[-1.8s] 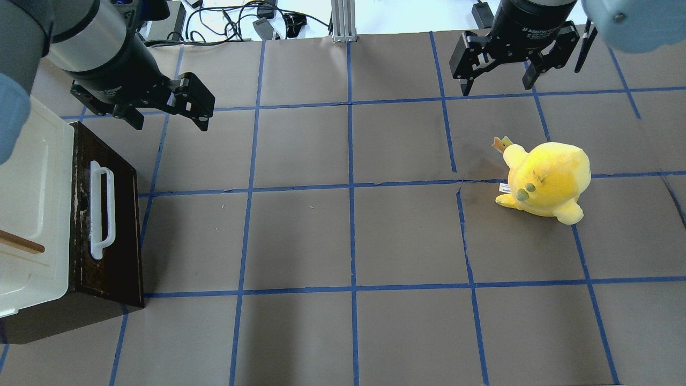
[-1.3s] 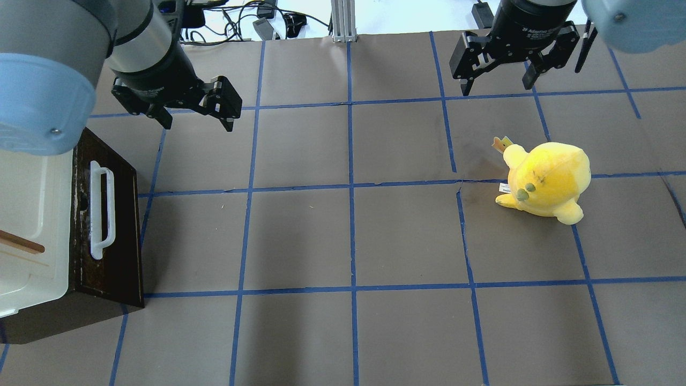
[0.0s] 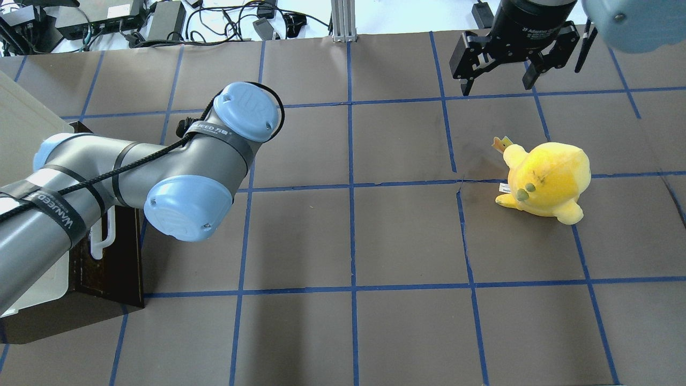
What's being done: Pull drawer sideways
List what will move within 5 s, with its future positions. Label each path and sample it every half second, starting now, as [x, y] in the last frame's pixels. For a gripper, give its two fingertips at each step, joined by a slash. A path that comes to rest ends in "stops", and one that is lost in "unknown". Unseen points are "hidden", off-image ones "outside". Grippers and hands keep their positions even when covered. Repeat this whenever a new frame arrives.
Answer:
robot's left gripper: [148, 205]/[198, 214] [119, 206]/[165, 220] [99, 186]/[141, 207] [94, 184]/[132, 206] [89, 188]/[127, 208] [94, 189]/[127, 208] [95, 192]/[120, 207] [96, 194]/[119, 207] stops

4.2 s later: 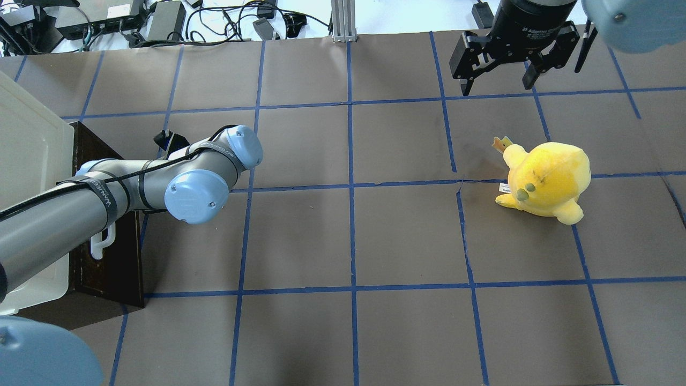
dark wooden drawer with white handle: [62, 217] [62, 217] [62, 217] [62, 217] [62, 217] [62, 216] [63, 216] [65, 215] [68, 214] [71, 214] [79, 211]
robot's left gripper: [95, 195]/[118, 208] [96, 197]/[115, 207] [98, 198]/[113, 206] [98, 198]/[112, 206] [99, 198]/[110, 205] [101, 199]/[110, 205] [101, 198]/[110, 203] [102, 198]/[111, 203] [104, 196]/[113, 202] [110, 196]/[118, 201] [117, 192]/[126, 197]

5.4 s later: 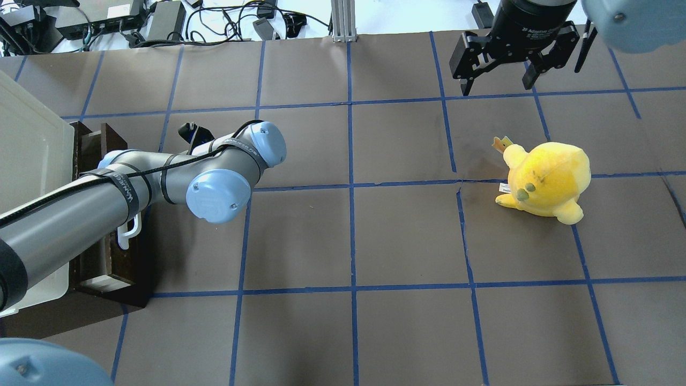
dark wooden drawer with white handle: [87, 210] [94, 209] [104, 207] [108, 206] [111, 205] [114, 205] stops
robot's left gripper: [126, 190]/[135, 195] [134, 186]/[143, 192] [144, 185]/[153, 190] [153, 182]/[161, 187] [155, 181]/[164, 186] [155, 181]/[165, 186] [151, 177]/[170, 188] [176, 174]/[197, 185] [213, 164]/[239, 175] [219, 152]/[251, 159] [189, 142]/[229, 140]

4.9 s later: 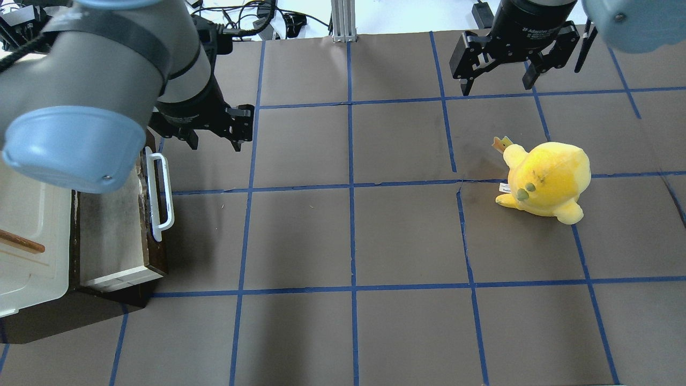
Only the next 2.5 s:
robot's left gripper: [197, 144]/[236, 145] [151, 134]/[207, 129] [142, 131]/[200, 126] [139, 109]/[198, 104] [145, 106]/[202, 102] [147, 105]/[203, 101]

